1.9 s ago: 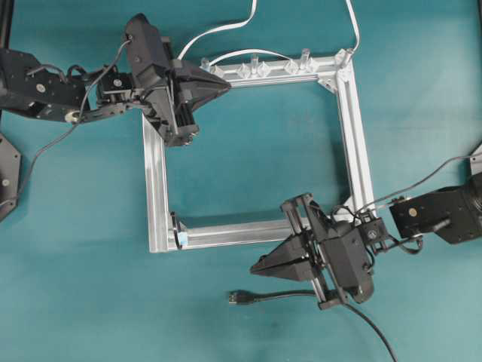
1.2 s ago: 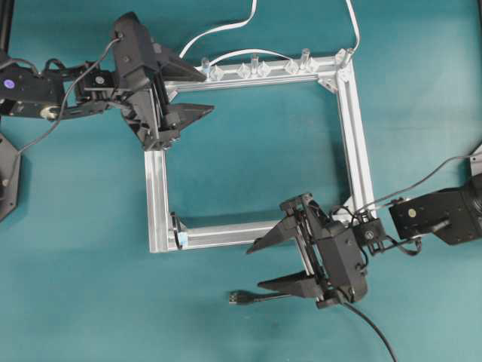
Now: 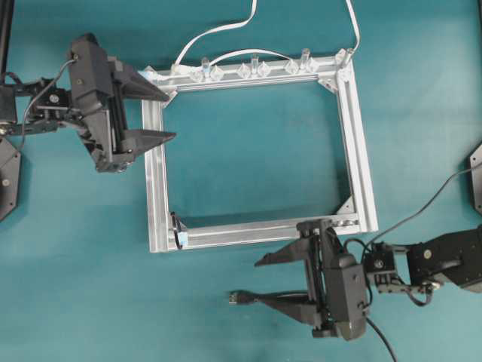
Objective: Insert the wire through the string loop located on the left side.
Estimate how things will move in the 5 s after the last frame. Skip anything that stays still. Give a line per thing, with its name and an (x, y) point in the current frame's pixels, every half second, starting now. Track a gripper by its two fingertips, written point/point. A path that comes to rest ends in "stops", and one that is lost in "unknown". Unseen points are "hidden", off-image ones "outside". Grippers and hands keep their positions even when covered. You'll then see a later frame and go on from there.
black USB cable: (316, 296) (316, 296) (316, 296) (316, 296) (316, 296) (316, 296) (316, 296) (317, 296) (314, 292) (315, 287) (313, 280)
robot's left gripper: (165, 92)/(174, 142) (162, 105)/(169, 155) (160, 111)/(166, 160) (159, 113)/(165, 162) stops
robot's right gripper: (262, 306)/(257, 262) (263, 315)/(257, 273) (268, 318)/(261, 277) (270, 317)/(264, 278) (273, 318)/(266, 279) (273, 305)/(271, 296) (276, 306)/(274, 300) (272, 309)/(271, 303) (265, 299)/(264, 293) (266, 297)/(265, 291) (264, 295)/(263, 289)

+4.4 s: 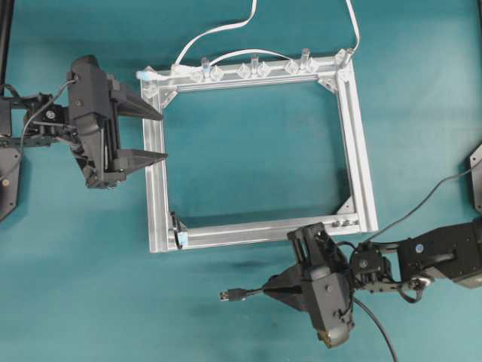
black USB cable: (315, 288) (313, 281) (312, 267) (312, 246) (312, 234) (312, 232) (312, 232) (311, 232) (310, 229) (306, 229) (296, 230)
robot's left gripper: (159, 112)/(165, 162) (157, 114)/(163, 163) (156, 115)/(161, 164) (154, 117)/(160, 166) (154, 117)/(160, 166) (152, 119)/(157, 167) (152, 119)/(157, 167) (149, 116)/(154, 165) (125, 150)/(122, 200) (122, 166)/(116, 216) (121, 166)/(116, 217)
robot's right gripper: (266, 297)/(265, 292) (265, 297)/(264, 291) (256, 272)/(255, 266) (250, 247)/(249, 241) (247, 233)/(246, 227) (247, 233)/(246, 227) (247, 233)/(246, 227) (246, 233)/(245, 227) (243, 227)/(243, 221) (243, 227)/(242, 221) (226, 231)/(225, 225)

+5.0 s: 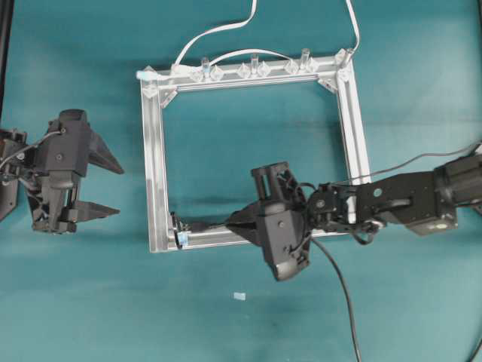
black USB cable: (295, 230) (282, 231) (272, 229) (270, 233) (274, 239) stops
robot's left gripper: (122, 166)/(116, 216) (121, 166)/(116, 217) (121, 166)/(116, 217) (121, 166)/(116, 217) (122, 166)/(116, 217) (121, 167)/(115, 218) (125, 198)/(117, 248) (132, 213)/(123, 263) (147, 195)/(143, 243) (162, 203)/(159, 246) (160, 219)/(159, 232)
robot's right gripper: (226, 231)/(225, 226) (210, 233)/(209, 228) (198, 230)/(197, 225) (189, 232)/(188, 227) (180, 232)/(179, 227) stops

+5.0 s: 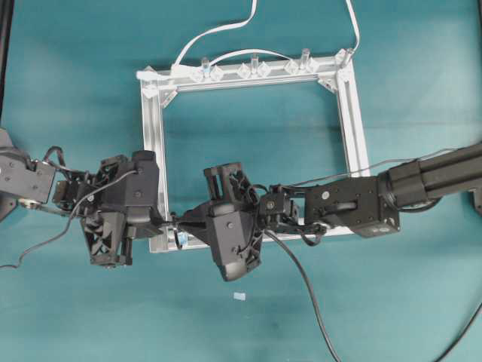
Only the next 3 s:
black USB cable: (274, 238) (274, 238) (275, 241) (275, 243) (279, 280) (275, 313) (271, 311)
robot's left gripper: (160, 219)/(159, 232) (160, 219)/(159, 232) (160, 219)/(159, 232) (156, 218)/(155, 231) (122, 216)/(121, 230) (87, 215)/(85, 229) (87, 218)/(85, 232)
robot's right gripper: (178, 230)/(178, 224) (178, 230)/(177, 224) (185, 248)/(178, 205) (186, 252)/(178, 201) stops

